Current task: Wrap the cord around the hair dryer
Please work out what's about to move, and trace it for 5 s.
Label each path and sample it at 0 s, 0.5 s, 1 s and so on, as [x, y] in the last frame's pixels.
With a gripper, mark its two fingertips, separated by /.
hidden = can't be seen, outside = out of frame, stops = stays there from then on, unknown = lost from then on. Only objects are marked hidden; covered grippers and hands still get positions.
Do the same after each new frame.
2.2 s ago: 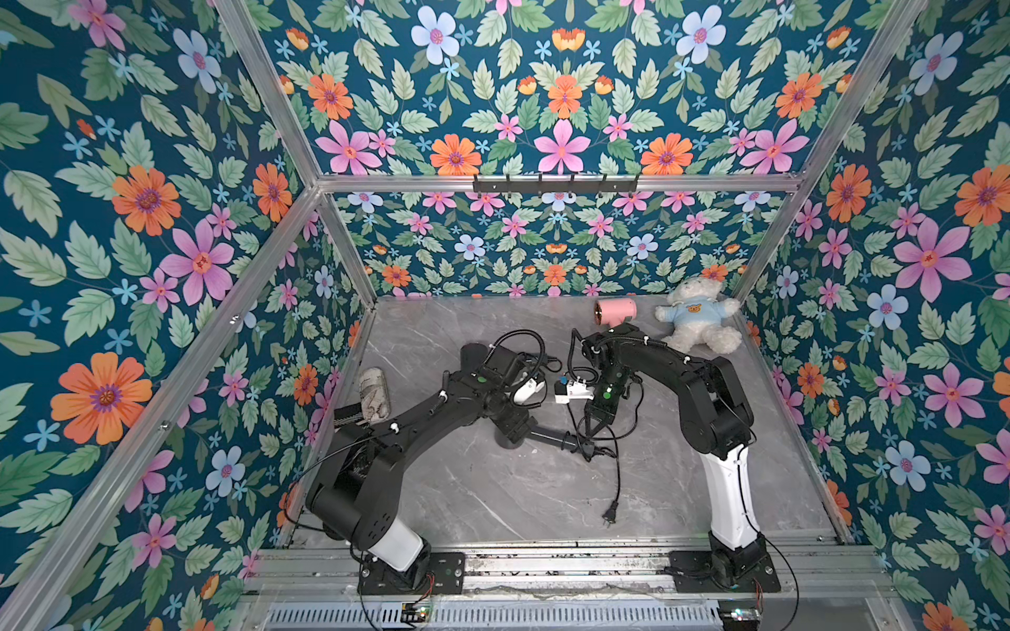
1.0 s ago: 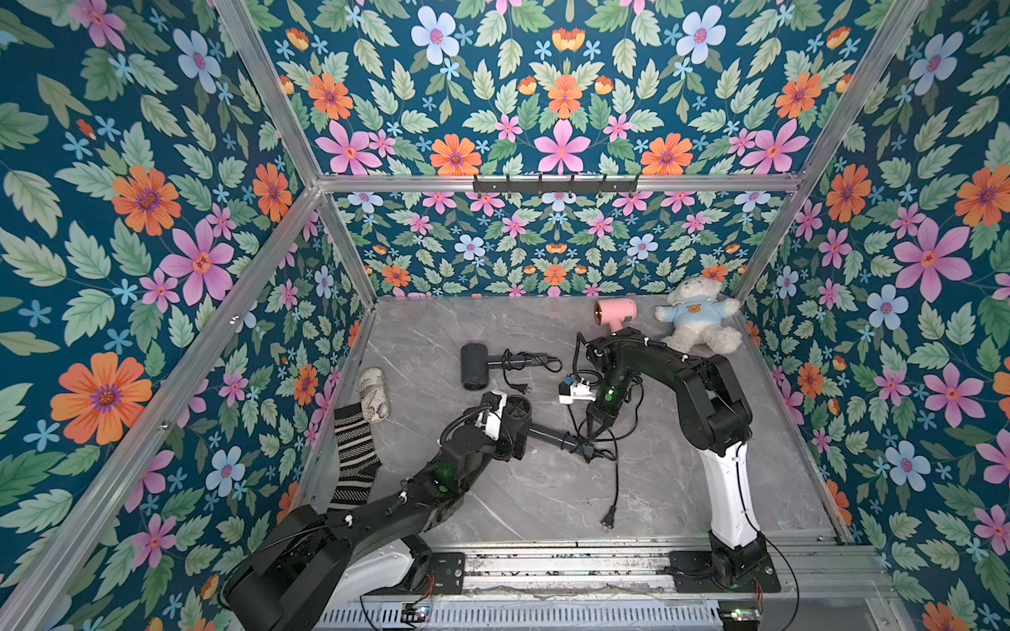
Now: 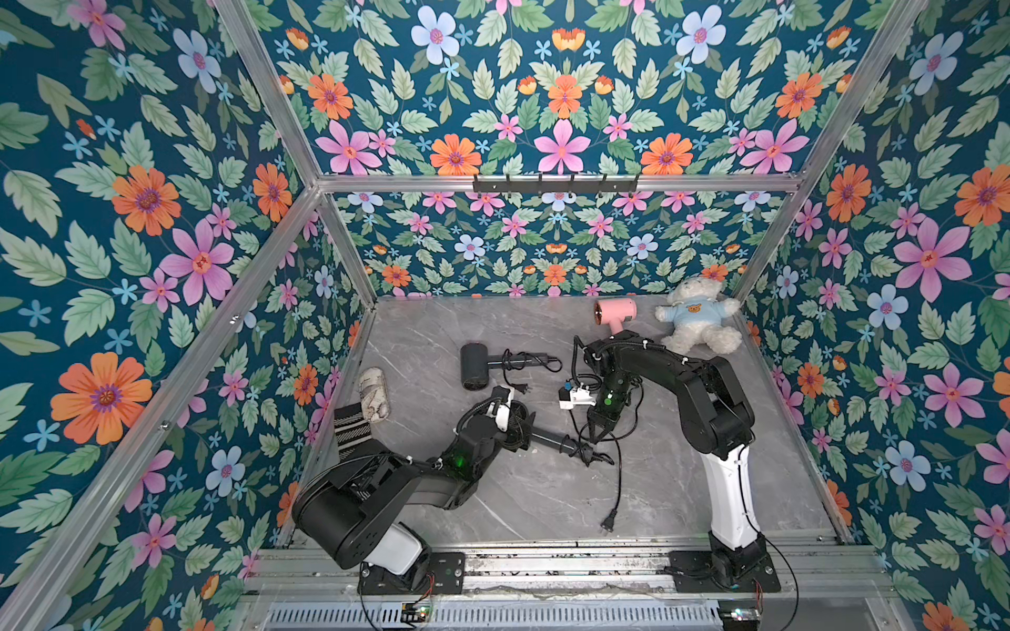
dark grey hair dryer: [537, 435] [537, 432] [535, 426] [517, 426] [499, 409] [494, 400] [495, 399] [497, 395] [496, 389] [493, 372] [496, 375]
robot's left gripper: [498, 400]/[532, 413] [507, 397]/[532, 406] [503, 390]/[530, 399] [489, 400]/[517, 407] [459, 395]/[488, 390] [452, 389]/[480, 381] [453, 390]/[481, 382] [455, 388]/[483, 379] [455, 380]/[482, 373] [449, 356]/[474, 347] [456, 360]/[483, 354]
robot's right gripper: [595, 444]/[595, 443] [593, 444]/[593, 444] [584, 435]/[591, 425] [607, 391]/[630, 379] [632, 427]/[668, 424] [629, 493]/[657, 489] [626, 514]/[646, 512] [626, 492]/[630, 491] [601, 382]/[604, 380] [551, 421]/[554, 417] [524, 342]/[526, 338]

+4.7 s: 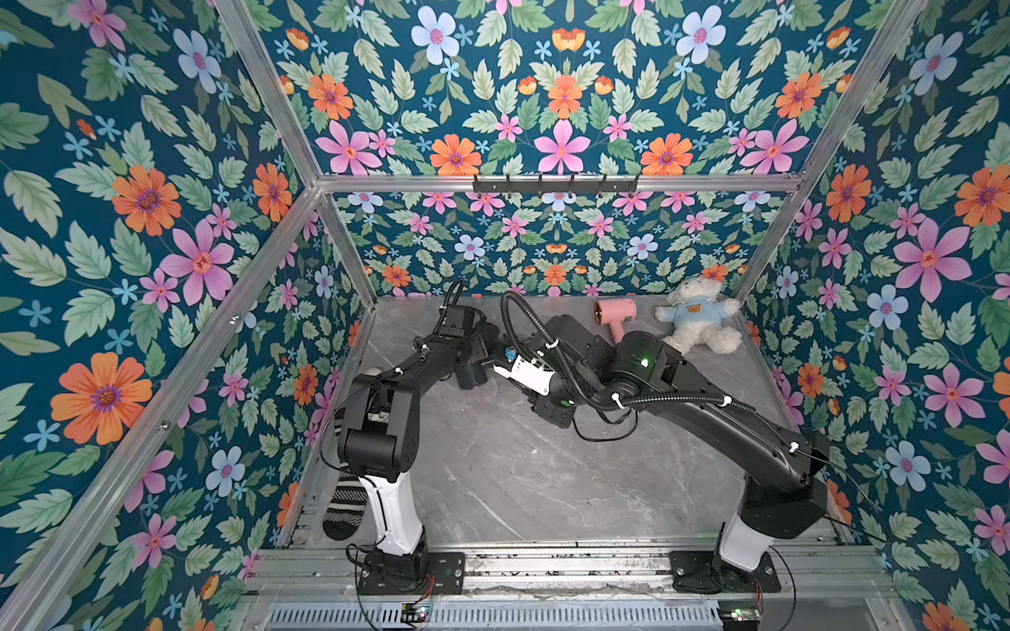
dark grey hair dryer: [492, 364] [499, 382] [533, 426] [511, 382] [494, 347] [499, 359] [511, 386] [522, 403] [520, 383] [503, 353] [498, 356]
robot's left gripper: [453, 356]/[478, 347] [465, 365]/[492, 363] [523, 388]/[541, 399] [497, 344]/[514, 342] [442, 354]/[465, 340] [436, 356]/[464, 348] [464, 361]/[493, 365] [504, 372]/[527, 384] [494, 355]/[513, 355] [466, 358]/[483, 341] [440, 365]/[464, 348]
robot's right gripper: [532, 399]/[534, 394] [527, 325]/[530, 321] [583, 324]/[586, 323] [594, 380]/[597, 378] [585, 415]/[587, 413] [566, 388]/[569, 385] [564, 319]/[567, 317] [590, 328]/[593, 327] [590, 369]/[593, 369] [578, 415]/[581, 413] [555, 420]/[558, 417]

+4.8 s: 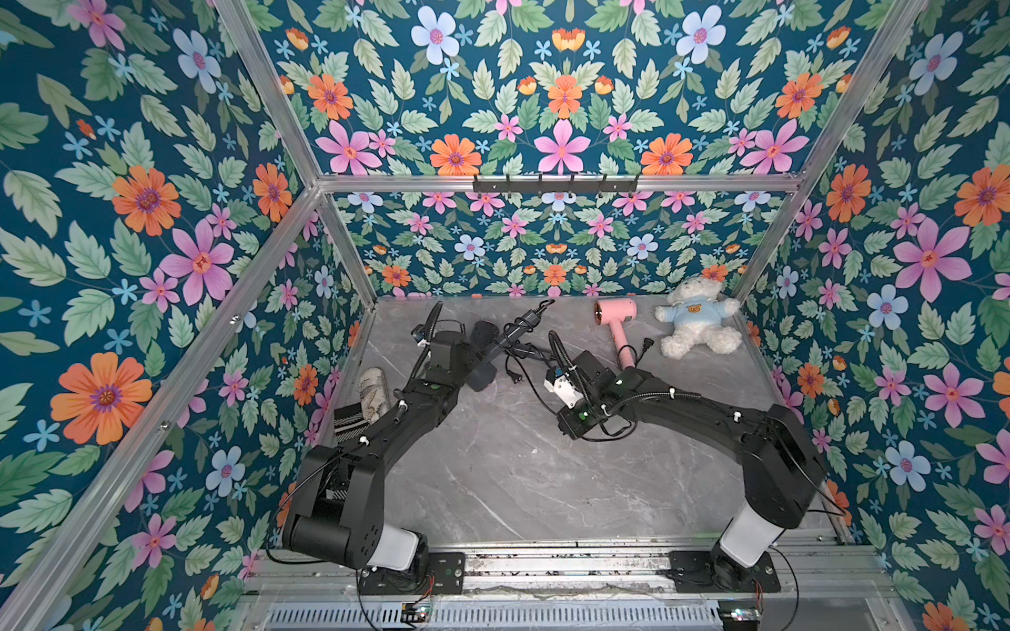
dark grey hair dryer: [494, 349] [505, 367] [516, 385] [526, 391] [534, 380] [541, 366] [533, 360] [531, 369] [530, 374] [528, 378] [512, 394]
robot's left gripper: [449, 360]/[470, 341] [447, 361]/[473, 348] [462, 353]/[490, 348] [508, 373]/[533, 385] [518, 359]/[541, 368] [503, 358]/[522, 348] [486, 356]/[509, 341] [474, 368]/[500, 355] [477, 369]/[504, 358] [478, 367]/[505, 357] [476, 370]/[507, 368]
robot's right gripper: [561, 428]/[564, 426] [551, 400]/[554, 398] [559, 368]/[562, 366] [570, 357]/[573, 355] [576, 373]/[578, 372] [571, 378]/[574, 377] [561, 387]/[564, 386] [572, 399]/[574, 399] [593, 390]/[595, 390] [576, 404]/[579, 403] [573, 412]/[576, 411]

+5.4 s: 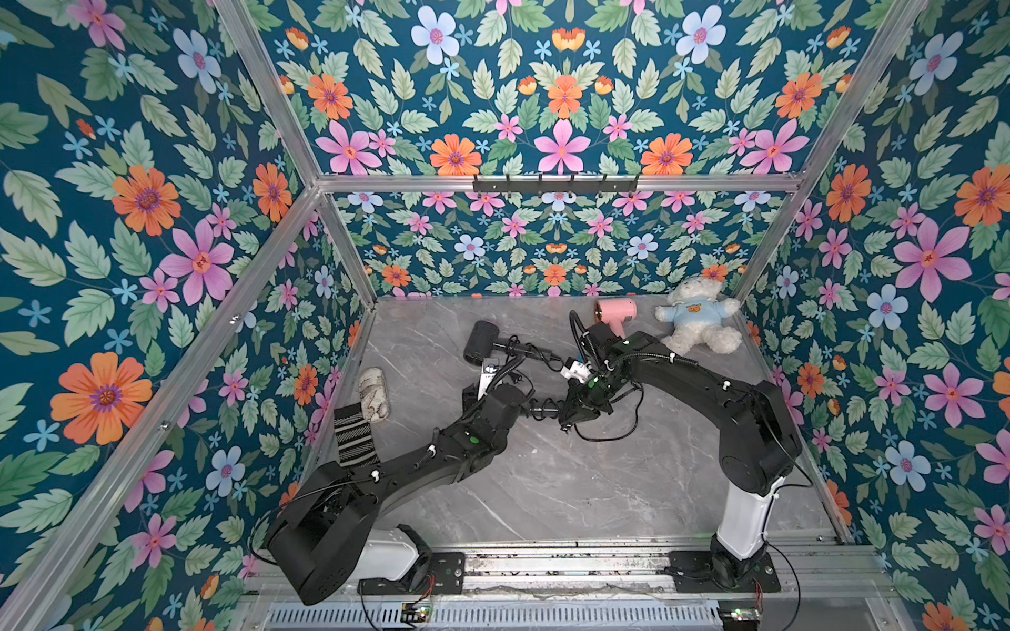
dark grey hair dryer: [508, 407] [516, 416] [522, 423] [526, 427] [527, 427] [524, 421] [515, 411] [508, 402] [506, 394] stops
robot's left gripper: [477, 387]/[507, 387] [491, 396]/[521, 401] [495, 410]/[524, 417] [499, 410]/[537, 421] [480, 439]/[520, 439] [480, 439]/[519, 441] [460, 437]/[497, 436] [449, 403]/[486, 403] [452, 395]/[488, 396] [459, 370]/[497, 371] [464, 351]/[503, 353]
robot's right gripper: [560, 420]/[563, 421] [562, 431]/[565, 432] [566, 441]/[569, 441] [564, 434]/[568, 434] [556, 434]/[559, 434] [555, 438]/[559, 437] [544, 434]/[547, 434] [526, 419]/[530, 420] [523, 410]/[549, 412] [604, 373]/[631, 374] [615, 347]/[640, 347]

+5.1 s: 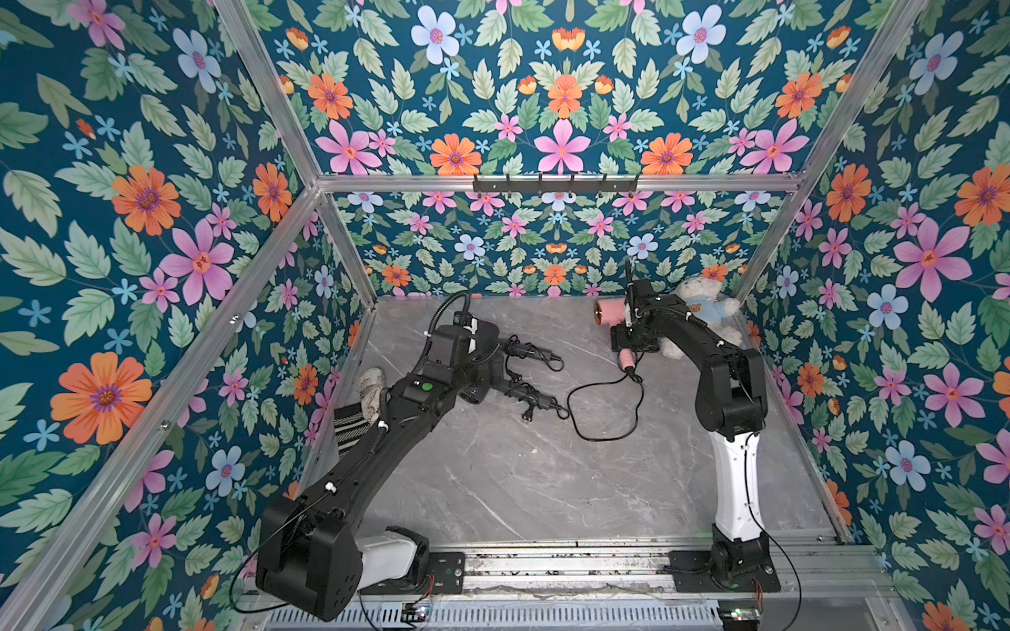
pink hair dryer: [619, 328] [619, 328] [619, 330] [623, 338] [626, 361] [627, 369] [627, 369] [629, 372] [604, 381] [572, 391] [539, 416]
robot's left gripper: [463, 358]/[502, 359] [463, 368]/[501, 367] [464, 367]/[503, 364] [464, 367]/[503, 364] [464, 367]/[502, 365] [461, 375]/[499, 373] [462, 374]/[500, 373] [468, 368]/[506, 368] [488, 338]/[527, 344] [509, 352]/[544, 356] [467, 383]/[506, 377]
robot's right gripper: [614, 349]/[639, 349] [619, 356]/[633, 356] [617, 359]/[630, 359] [623, 365]/[635, 365] [635, 395]/[646, 393] [633, 391]/[656, 390] [623, 381]/[644, 380] [625, 400]/[638, 399] [619, 388]/[628, 384] [599, 406]/[603, 394] [568, 446]/[568, 434]

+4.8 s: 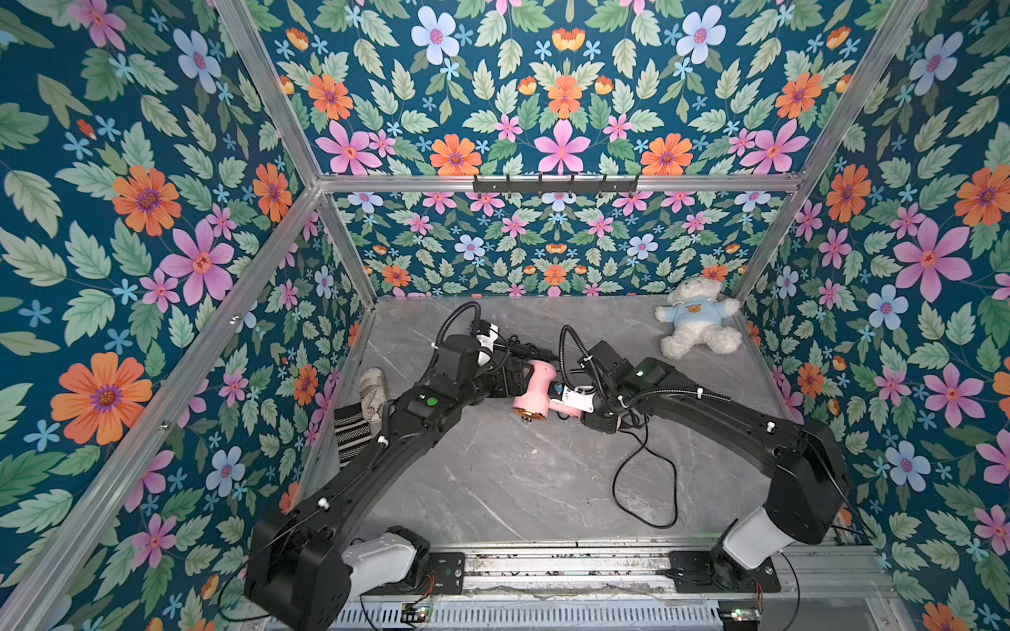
pink hair dryer: [552, 398] [519, 445] [518, 451] [518, 453] [516, 454] [515, 426] [495, 393] [489, 383] [492, 380] [488, 385] [477, 391]
robot's left gripper: [497, 369]/[532, 368] [451, 409]/[492, 400] [454, 419]/[494, 409] [477, 426]/[516, 424] [479, 437]/[515, 438] [483, 428]/[511, 430] [457, 354]/[488, 365] [461, 351]/[492, 362] [465, 345]/[496, 355] [460, 362]/[491, 372] [411, 347]/[444, 353]
robot's right gripper: [583, 423]/[586, 410] [551, 463]/[552, 451] [543, 470]/[546, 444] [588, 423]/[619, 405] [617, 430]/[644, 425] [622, 436]/[648, 433] [596, 430]/[613, 424] [566, 412]/[573, 407] [552, 421]/[561, 410] [567, 387]/[567, 387] [607, 375]/[608, 375]

